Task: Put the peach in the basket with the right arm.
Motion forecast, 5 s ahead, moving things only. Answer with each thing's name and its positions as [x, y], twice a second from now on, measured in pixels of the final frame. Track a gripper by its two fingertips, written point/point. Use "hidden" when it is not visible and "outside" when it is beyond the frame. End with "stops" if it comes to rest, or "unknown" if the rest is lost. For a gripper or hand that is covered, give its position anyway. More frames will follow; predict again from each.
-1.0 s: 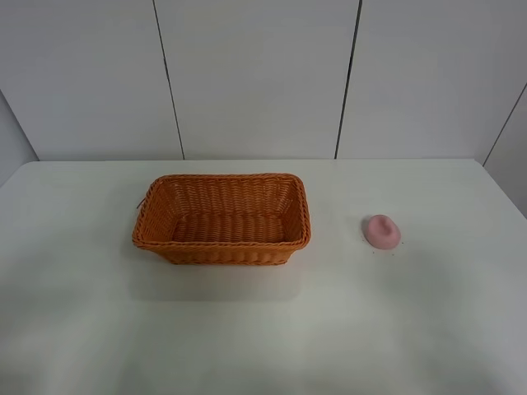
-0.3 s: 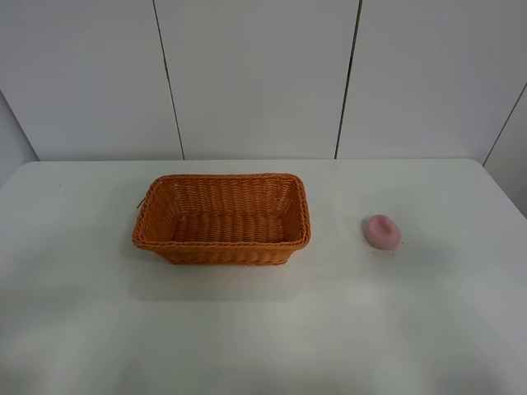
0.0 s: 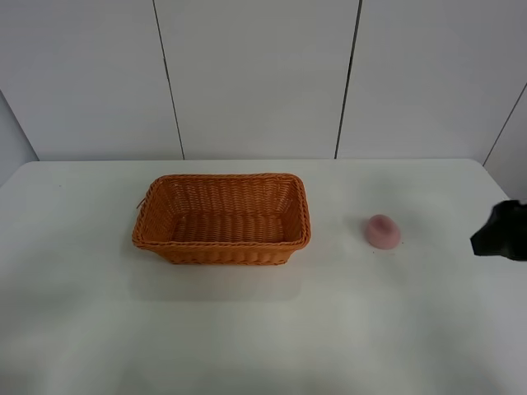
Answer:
pink peach: [382, 231] [382, 231] [382, 231] [383, 231] [385, 230] [394, 166] [358, 148] [287, 168] [227, 190] [225, 222] [221, 225]
black robot gripper: [476, 253]/[525, 256] [406, 208]/[460, 205] [370, 211]/[418, 205] [375, 223]/[402, 218] [380, 236]/[386, 231] [388, 173]/[395, 167] [352, 155]/[359, 149] [282, 173]/[288, 167] [220, 194]/[228, 187] [203, 230]/[222, 220] [213, 185]/[248, 171]

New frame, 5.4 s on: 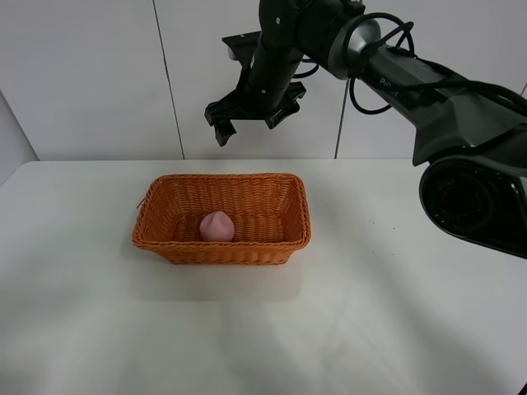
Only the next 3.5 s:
black robot gripper: [221, 146]/[271, 128] [310, 124]/[359, 116] [364, 115]/[413, 112] [382, 127]/[434, 126] [432, 197]/[501, 193] [500, 316]/[525, 319] outside outside

